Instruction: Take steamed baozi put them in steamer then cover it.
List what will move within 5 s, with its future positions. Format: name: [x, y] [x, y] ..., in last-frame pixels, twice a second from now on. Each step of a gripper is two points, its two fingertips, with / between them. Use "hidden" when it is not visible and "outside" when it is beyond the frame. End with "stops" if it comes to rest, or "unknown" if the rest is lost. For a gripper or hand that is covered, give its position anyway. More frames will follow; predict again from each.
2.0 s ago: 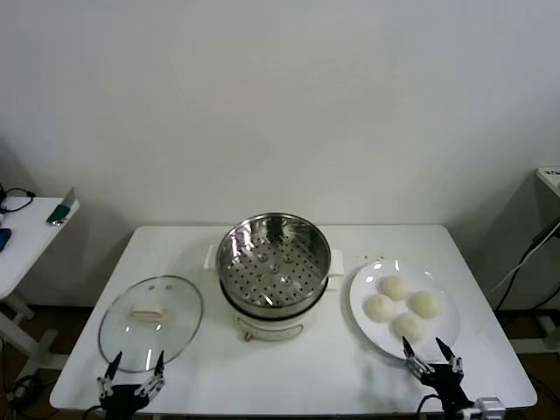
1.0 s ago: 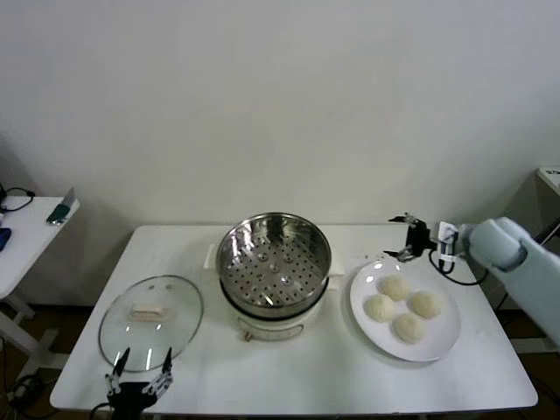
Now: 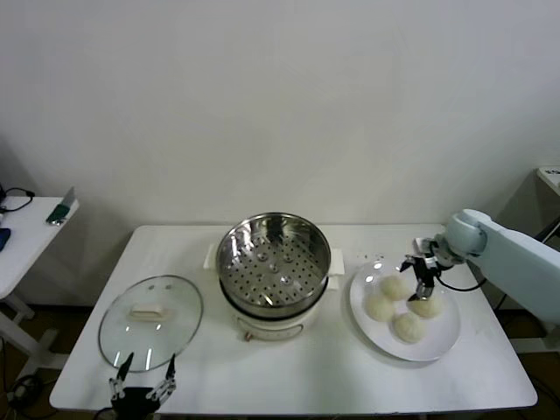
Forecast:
white baozi: [395, 287] [395, 287] [395, 285] [387, 265] [342, 214] [282, 234] [278, 239] stops
robot's right gripper: [401, 274]/[409, 303] [394, 272]/[401, 300] [395, 277]/[400, 297] [386, 251]/[395, 270] [318, 199]/[336, 216] [273, 233]/[295, 240] [269, 239]/[291, 244] [264, 238]/[293, 243] [277, 219]/[308, 230] [363, 214]/[386, 240] [397, 267]/[410, 299]

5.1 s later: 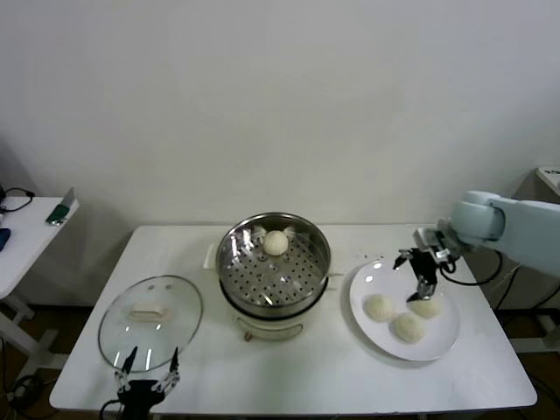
white baozi: [380, 307] [380, 307] [380, 296] [380, 279] [381, 261] [311, 244] [265, 241] [255, 259] [251, 266] stops
robot's right gripper: [398, 274]/[409, 306] [384, 287]/[391, 318] [379, 291]/[384, 321] [380, 297]/[384, 318] [377, 244]/[383, 265] [299, 209]/[304, 231] [256, 238]/[261, 260] [250, 252]/[255, 273] [250, 241]/[258, 271] [309, 226]/[321, 257] [406, 272]/[419, 306]

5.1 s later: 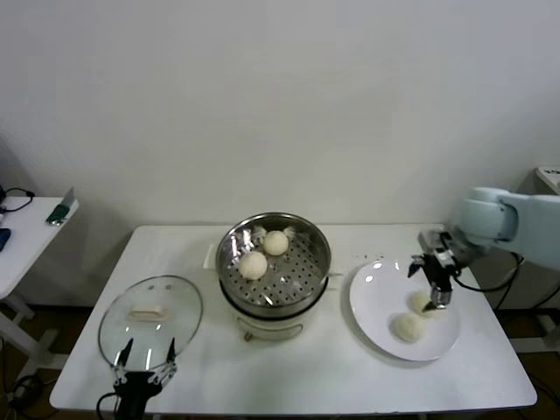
white baozi: [409, 327] [409, 327] [408, 327] [405, 321] [370, 271] [335, 221] [283, 263] [274, 290] stops
robot's left gripper: [131, 338]/[171, 337] [132, 342]/[172, 341] [132, 342]/[172, 342] [131, 341]/[171, 340] [130, 340]/[171, 340] [126, 339]/[167, 339] [121, 340]/[163, 339] [121, 340]/[162, 339] [120, 342]/[161, 340] [121, 342]/[163, 340] [124, 337]/[165, 335]
robot's right gripper: [415, 281]/[429, 316] [417, 302]/[426, 336] [409, 311]/[417, 344] [407, 315]/[413, 340] [402, 278]/[413, 301] [322, 217]/[343, 236] [270, 265]/[298, 271] [262, 290]/[289, 292] [256, 290]/[291, 291] [289, 241]/[323, 253] [383, 239]/[403, 267]

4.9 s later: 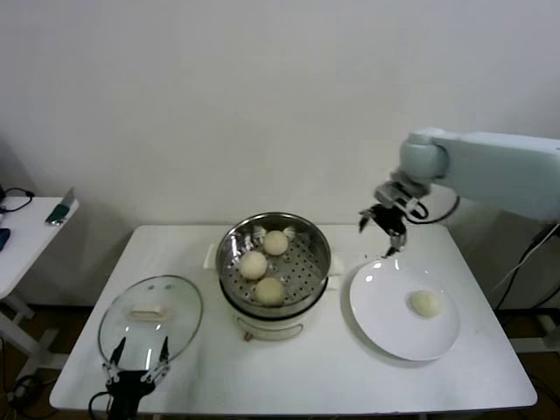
white baozi: [425, 304] [425, 304] [425, 304] [425, 304] [385, 268] [345, 232] [302, 233] [297, 257] [297, 264] stops
robot's left gripper: [124, 338]/[165, 336] [124, 338]/[165, 336] [124, 343]/[166, 341] [125, 342]/[166, 340] [125, 341]/[167, 339] [127, 340]/[169, 339] [125, 339]/[167, 338] [125, 339]/[166, 338] [124, 340]/[166, 339] [122, 339]/[164, 338] [114, 323]/[157, 326]
robot's right gripper: [366, 234]/[389, 260] [423, 265]/[437, 295] [426, 287]/[437, 316] [426, 292]/[435, 320] [421, 282]/[428, 304] [362, 218]/[368, 242] [306, 223]/[313, 247] [299, 246]/[307, 269] [296, 250]/[306, 275] [288, 216]/[294, 248] [329, 155]/[312, 181]

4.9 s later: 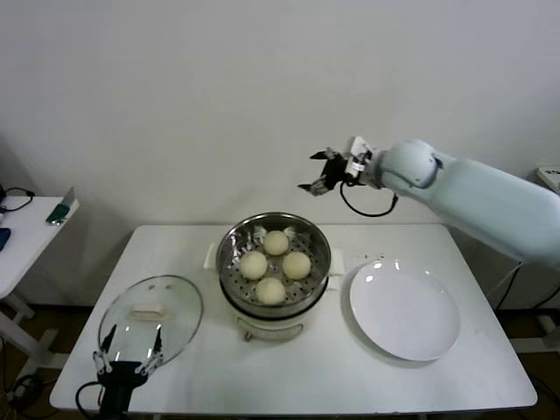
glass lid with white handle: [150, 324] [150, 324] [150, 324] [150, 324] [150, 324] [150, 324] [147, 321] [156, 298] [167, 271] [188, 249] [242, 244]
robot's left gripper: [116, 327]/[159, 328] [115, 308]/[157, 315] [106, 308]/[148, 317] [118, 306]/[145, 322] [129, 302]/[144, 320] [130, 289]/[142, 306] [136, 293]/[141, 300] [128, 285]/[129, 287] [109, 241]/[111, 243] [164, 218]/[165, 220] [223, 207]/[224, 210]
robot's right gripper: [313, 161]/[299, 190] [391, 170]/[364, 187] [424, 255]/[394, 265] [430, 297]/[398, 303] [436, 310]/[402, 315] [438, 315]/[404, 319] [435, 316]/[400, 320] [435, 315]/[400, 319] [437, 315]/[402, 319] [439, 315]/[403, 317] [440, 313]/[404, 314]

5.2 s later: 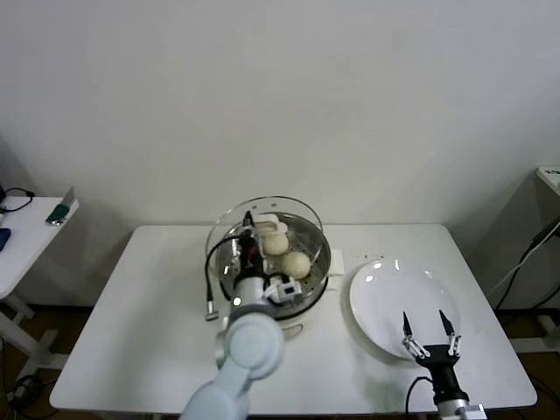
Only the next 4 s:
glass lid with white handle: [264, 242] [280, 254] [277, 256] stops
robot's left gripper: [243, 210]/[244, 212] [265, 222]/[266, 224] [264, 227]/[264, 229] [263, 227]/[263, 230] [262, 229]/[262, 231] [261, 228]/[263, 238] [254, 222]/[267, 246] [182, 227]/[216, 246] [122, 275]/[163, 280]
robot's right gripper: [440, 312]/[404, 313] [444, 311]/[407, 312] [446, 311]/[409, 312] [448, 313]/[410, 313] [443, 313]/[406, 313] [441, 311]/[404, 312] [434, 312]/[398, 313] [428, 308]/[393, 309] [425, 314]/[390, 314]

